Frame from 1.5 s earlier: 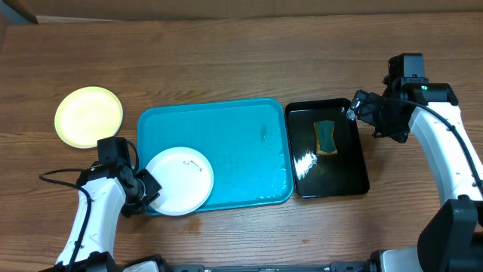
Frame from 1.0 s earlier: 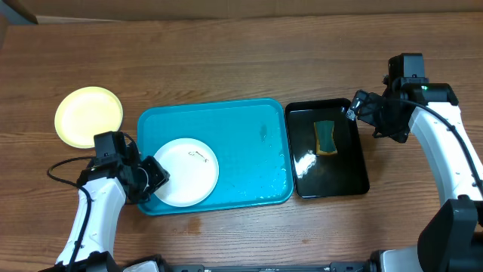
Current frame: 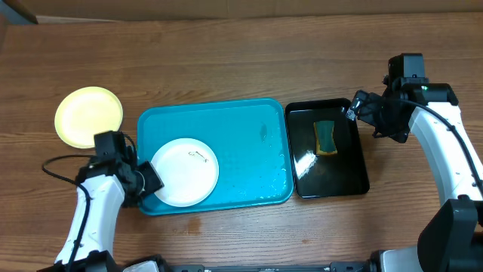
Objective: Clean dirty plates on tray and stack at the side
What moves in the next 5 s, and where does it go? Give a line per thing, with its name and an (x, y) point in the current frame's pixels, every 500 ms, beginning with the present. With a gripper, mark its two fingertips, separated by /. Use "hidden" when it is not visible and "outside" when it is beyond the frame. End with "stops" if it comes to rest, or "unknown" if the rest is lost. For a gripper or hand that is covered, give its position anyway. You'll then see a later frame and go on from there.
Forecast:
white plate: (184, 172) (194, 166) (204, 160) (214, 154) (214, 149) (215, 144) (216, 139) (217, 135) stops
robot's left gripper: (145, 192)/(159, 183) (156, 183)/(160, 180) (167, 174)/(168, 173) (187, 150)/(191, 149) (177, 163)/(188, 159) (180, 162)/(186, 160) (182, 141)/(183, 140) (178, 135)/(187, 135) (188, 149)/(196, 146) (195, 158)/(204, 151) (196, 163)/(204, 157)

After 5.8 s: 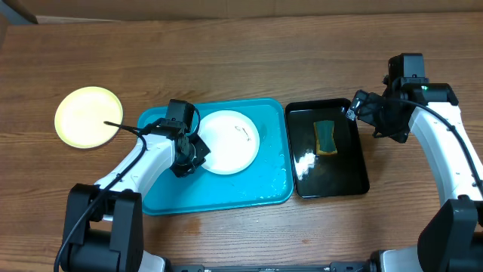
robot's left gripper: (199, 162)/(199, 162) (202, 152)/(202, 152) (200, 148)/(202, 148) (196, 149)/(204, 147) (185, 142)/(196, 140) (193, 152)/(208, 148) (200, 156)/(209, 154) stops
robot's right gripper: (350, 114)/(384, 129) (350, 114)/(384, 129) (350, 114)/(384, 129) (350, 114)/(384, 129) (350, 114)/(384, 130) (347, 114)/(381, 129) (325, 122)/(353, 131) (315, 142)/(342, 144) (324, 144)/(338, 145) (324, 140)/(348, 141) (323, 129)/(338, 130)

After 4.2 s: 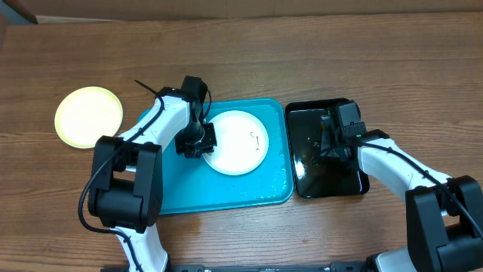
robot's right gripper: (334, 142)/(335, 143) (322, 131)/(347, 132) (330, 128)/(330, 128) (325, 137)/(335, 137) (315, 129)/(339, 131) (318, 121)/(331, 121) (313, 122)/(339, 123) (322, 130)/(333, 131) (318, 122)/(334, 123) (333, 118)/(333, 118) (332, 121)/(332, 121)

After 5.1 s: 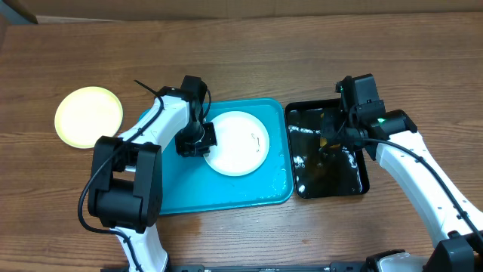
green and yellow sponge: (330, 129) (325, 126) (320, 124) (291, 117) (259, 114) (250, 116) (249, 118) (250, 121) (249, 125) (252, 126) (258, 126)
robot's right gripper: (331, 123)/(331, 123) (329, 123)/(330, 123) (320, 116)/(320, 116) (299, 110)/(299, 110) (253, 106)/(253, 106) (252, 109)/(252, 109) (244, 125)/(261, 115) (258, 126)/(260, 125) (257, 131)/(258, 131) (247, 126)/(247, 126) (267, 133)/(267, 133)

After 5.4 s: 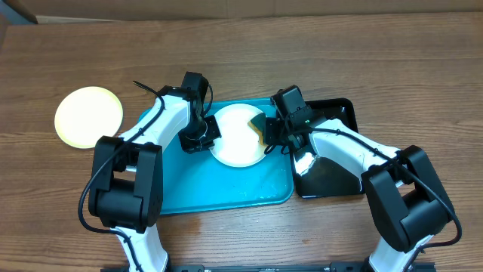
green and yellow sponge: (259, 128) (259, 128) (258, 131) (251, 132) (244, 131) (239, 130) (248, 134) (278, 130) (309, 127) (334, 125) (335, 128)
robot's right gripper: (268, 133)/(269, 133) (266, 135)/(267, 135) (265, 137)/(266, 137) (254, 137)/(254, 137) (242, 129)/(242, 130) (240, 134)/(241, 134) (250, 141)/(250, 141) (269, 119)/(269, 119) (292, 120)/(292, 120) (336, 128)/(339, 129) (323, 128)/(348, 130)

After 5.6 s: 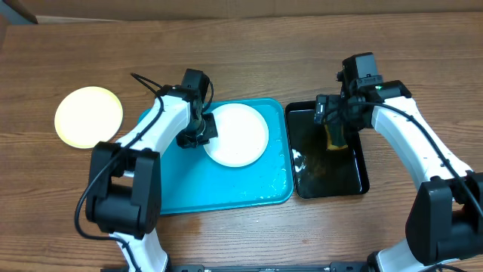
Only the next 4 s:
white plate: (235, 135) (230, 129) (228, 128) (246, 121) (269, 113) (292, 104) (303, 95) (317, 89) (324, 86)
robot's left gripper: (203, 141)/(203, 141) (197, 133)/(197, 133) (196, 135)/(196, 135) (207, 109)/(207, 109) (248, 108)/(248, 108) (260, 100)/(260, 100) (266, 88)/(266, 88) (285, 84)/(285, 84) (296, 82)/(296, 82)
robot's right gripper: (319, 114)/(354, 117) (340, 109)/(374, 117) (347, 109)/(383, 117) (348, 109)/(383, 117) (348, 109)/(384, 117) (348, 109)/(384, 117) (357, 93)/(391, 105) (407, 94)/(435, 117) (407, 94)/(435, 117)

